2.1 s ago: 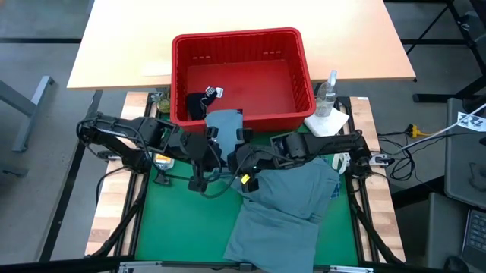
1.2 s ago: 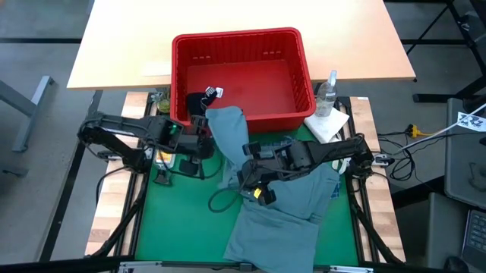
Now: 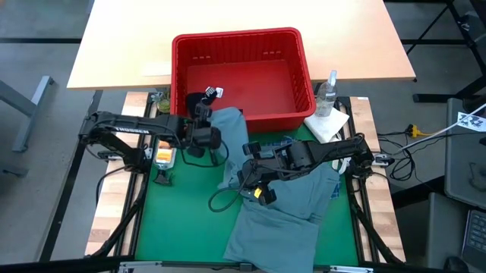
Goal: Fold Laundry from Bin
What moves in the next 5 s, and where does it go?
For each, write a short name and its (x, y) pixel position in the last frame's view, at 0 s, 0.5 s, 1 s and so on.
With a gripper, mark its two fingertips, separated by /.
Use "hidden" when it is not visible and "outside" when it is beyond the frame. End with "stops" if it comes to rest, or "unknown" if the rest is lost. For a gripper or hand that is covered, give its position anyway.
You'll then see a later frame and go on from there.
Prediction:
blue-grey trousers: (275, 200) (273, 202) (266, 209) (258, 209) (260, 199) (259, 198) (258, 196) (259, 196) (261, 196) stops
left gripper: (212, 148)/(213, 145) (191, 160)/(193, 157) (155, 196)/(157, 193) (119, 218)/(121, 215) (126, 214)/(128, 211) (129, 214)/(131, 211) (131, 213)/(134, 210) (139, 210)/(141, 207) (148, 206)/(150, 203) (157, 201)/(160, 198) (161, 199)/(163, 196)
right gripper: (248, 193)/(246, 190) (248, 192)/(246, 189) (245, 191)/(243, 188) (234, 182)/(232, 179) (207, 154)/(206, 151) (197, 151)/(195, 148) (191, 144)/(190, 141) (191, 142)/(190, 139) (193, 142)/(192, 139) stops

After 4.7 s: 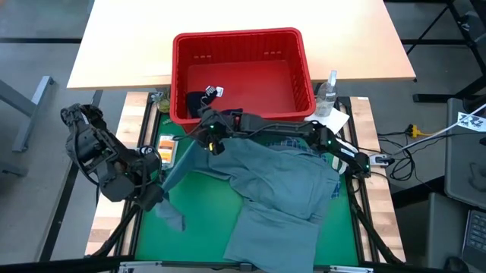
blue-grey trousers: (264, 196) (264, 196) (264, 196) (264, 196) (267, 201) (271, 202) stops
left gripper: (161, 199)/(163, 196) (161, 199)/(163, 196) (161, 199)/(163, 196) (161, 199)/(163, 196) (165, 199)/(168, 196) (191, 193)/(193, 190) (224, 194)/(227, 191) (238, 198)/(240, 191) (242, 199)/(244, 187) (221, 199)/(223, 184) (204, 201)/(208, 187)
right gripper: (196, 143)/(194, 140) (196, 144)/(194, 139) (196, 146)/(193, 138) (197, 147)/(192, 136) (215, 145)/(210, 132) (248, 158)/(243, 144) (280, 193)/(274, 179) (289, 212)/(282, 198) (284, 215)/(277, 202) (270, 210)/(263, 196) (267, 210)/(260, 196)

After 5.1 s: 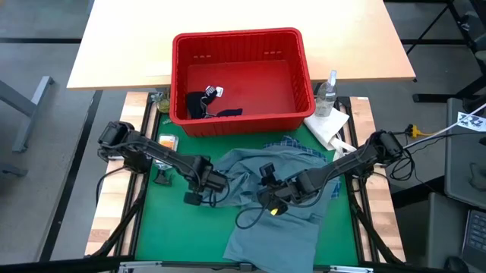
left gripper: (201, 201)/(206, 187) (203, 198)/(206, 191) (204, 195)/(204, 192) (196, 188)/(197, 185) (186, 179)/(187, 176) (185, 184)/(185, 180) stops
right gripper: (267, 210)/(260, 196) (264, 207)/(261, 199) (262, 206)/(261, 202) (259, 209)/(258, 206) (265, 215)/(264, 212) (268, 218)/(264, 211) (262, 217)/(256, 206) (256, 215)/(250, 203) (251, 213)/(245, 202) (247, 209)/(244, 202) (246, 205)/(245, 202)

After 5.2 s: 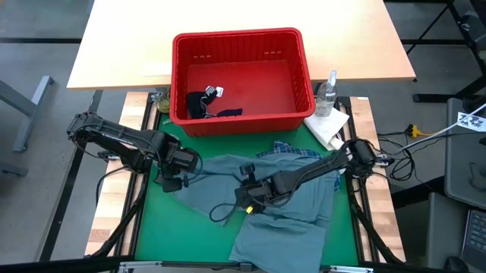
left gripper: (181, 183)/(182, 180) (180, 181)/(181, 178) (180, 178)/(181, 175) (182, 175)/(182, 172) (183, 177)/(184, 171) (184, 183)/(186, 172) (182, 188)/(186, 174) stops
right gripper: (246, 205)/(245, 202) (250, 196)/(249, 193) (250, 186)/(249, 183) (250, 180)/(248, 177) (250, 179)/(248, 174) (251, 181)/(248, 173) (249, 184)/(245, 173) (244, 187)/(240, 175) (242, 195)/(237, 182) (244, 208)/(238, 196) (245, 214)/(240, 205)

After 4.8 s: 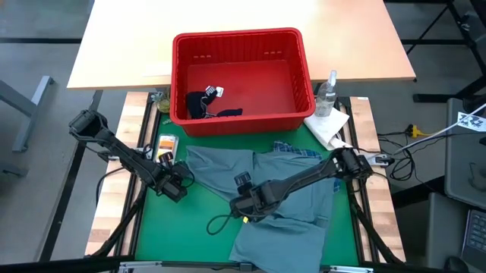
left gripper: (181, 192)/(188, 180) (182, 190)/(188, 181) (182, 191)/(184, 188) (175, 201)/(177, 198) (168, 210)/(171, 207) (172, 214)/(178, 202) (184, 198)/(189, 184) (184, 190)/(187, 176) (184, 187)/(186, 177) (185, 184)/(185, 177) (186, 178)/(187, 175)
right gripper: (245, 215)/(238, 204) (245, 212)/(242, 206) (244, 210)/(243, 207) (243, 213)/(241, 210) (245, 219)/(243, 216) (243, 221)/(241, 218) (245, 221)/(243, 218) (246, 224)/(241, 215) (225, 223)/(220, 212) (204, 221)/(200, 209) (203, 220)/(201, 217)

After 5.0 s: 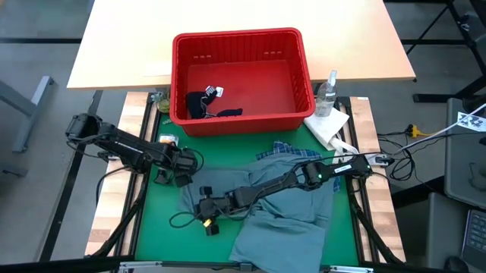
left gripper: (186, 178)/(187, 175) (185, 177)/(185, 174) (182, 176)/(183, 173) (182, 182)/(184, 172) (182, 201)/(187, 188) (179, 209)/(185, 196) (176, 213)/(183, 201) (172, 217)/(180, 206) stops
right gripper: (203, 220)/(201, 217) (200, 220)/(198, 217) (203, 219)/(200, 212) (212, 214)/(208, 202) (226, 197)/(223, 183) (230, 191)/(227, 177) (232, 189)/(229, 175) (233, 187)/(230, 173) (234, 201)/(230, 187) (235, 215)/(230, 202) (236, 223)/(229, 211)

